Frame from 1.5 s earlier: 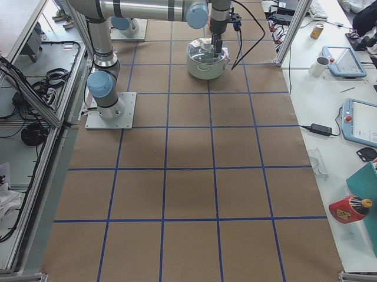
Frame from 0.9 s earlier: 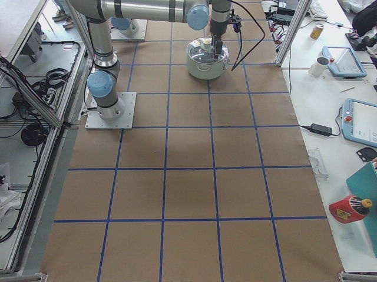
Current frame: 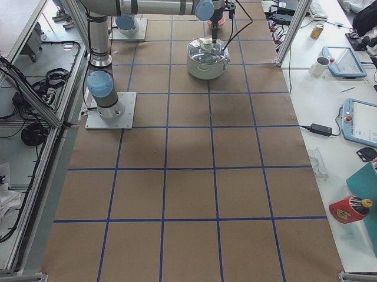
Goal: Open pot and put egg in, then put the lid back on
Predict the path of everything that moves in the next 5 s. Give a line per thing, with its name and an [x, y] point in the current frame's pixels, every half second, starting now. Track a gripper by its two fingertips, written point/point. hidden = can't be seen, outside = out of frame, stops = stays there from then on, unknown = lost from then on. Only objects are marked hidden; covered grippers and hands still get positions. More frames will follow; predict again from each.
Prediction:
glass pot lid: [207, 50] [207, 50] [207, 50] [207, 50] [207, 50] [209, 49] [211, 46] [214, 51] [217, 60] [221, 68] [222, 71]
robot's left gripper: outside outside/[223, 4] [215, 5]/[225, 9] [215, 11]/[225, 14] [213, 16]/[223, 19] [211, 18]/[221, 22] [211, 19]/[220, 22] [211, 21]/[220, 25] [212, 22]/[220, 26] [214, 24]/[219, 26] [216, 19]/[221, 22]
robot's right gripper: [215, 33]/[215, 44] [214, 34]/[213, 44] [210, 39]/[208, 48] [208, 40]/[206, 49] [207, 42]/[206, 50] [208, 43]/[207, 49] [211, 39]/[210, 44] [216, 44]/[217, 49] [218, 55]/[220, 61] [219, 61]/[222, 67] [220, 65]/[222, 71]

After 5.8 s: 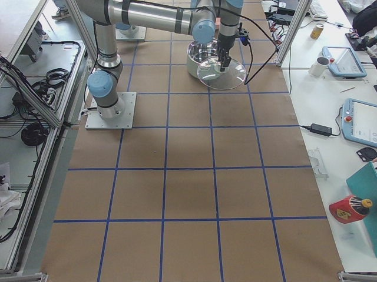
brown egg: hidden hidden hidden hidden [211, 48] [210, 51] [209, 54] hidden hidden [209, 61] [208, 61]
robot's left gripper: [215, 6]/[221, 7] [216, 16]/[223, 16] [212, 36]/[220, 36] [210, 47]/[217, 47] [207, 54]/[214, 55] [206, 56]/[213, 57] [206, 58]/[213, 59] [206, 60]/[213, 61] [204, 59]/[215, 61] [206, 49]/[219, 50] [211, 22]/[224, 24]

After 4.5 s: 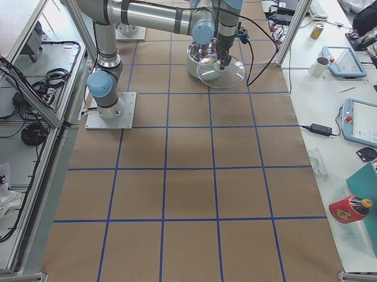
glass pot lid: [221, 71] [221, 69] [218, 64] [214, 56] [209, 48] stops
robot's left gripper: [206, 48]/[219, 49] [211, 20]/[224, 22] outside outside outside stops
robot's right gripper: [219, 63]/[222, 69] [219, 63]/[222, 69] [217, 54]/[219, 60] [213, 44]/[215, 50] [208, 40]/[209, 45] stops

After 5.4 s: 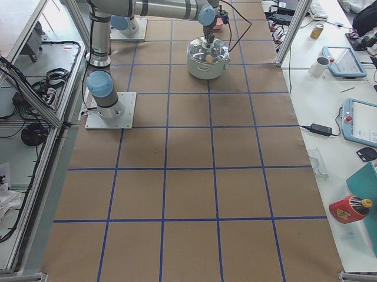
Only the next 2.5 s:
robot's right gripper: [207, 43]/[208, 48] [207, 43]/[209, 48] [207, 43]/[209, 47] [206, 40]/[208, 48] [210, 44]/[210, 54] [213, 45]/[212, 57]

